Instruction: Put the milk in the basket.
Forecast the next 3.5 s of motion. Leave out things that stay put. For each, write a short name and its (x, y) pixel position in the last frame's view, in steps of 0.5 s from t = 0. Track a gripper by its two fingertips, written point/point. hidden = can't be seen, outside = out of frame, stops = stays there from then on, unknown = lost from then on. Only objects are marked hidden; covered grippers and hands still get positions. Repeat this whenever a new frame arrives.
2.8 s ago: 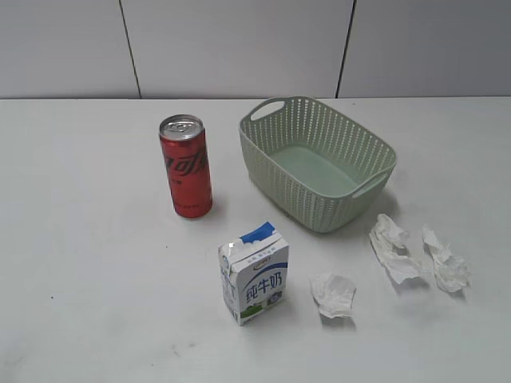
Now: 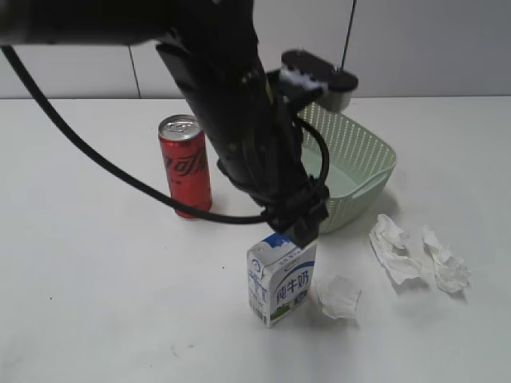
blue and white milk carton: (281, 277) (283, 267) (351, 49) (321, 80) (325, 153) stops
robot's left gripper: (276, 201)/(307, 238) (253, 279)/(272, 311) (304, 59)/(324, 81) (298, 99)/(314, 115) (302, 135)/(332, 162) outside/(282, 17) outside outside

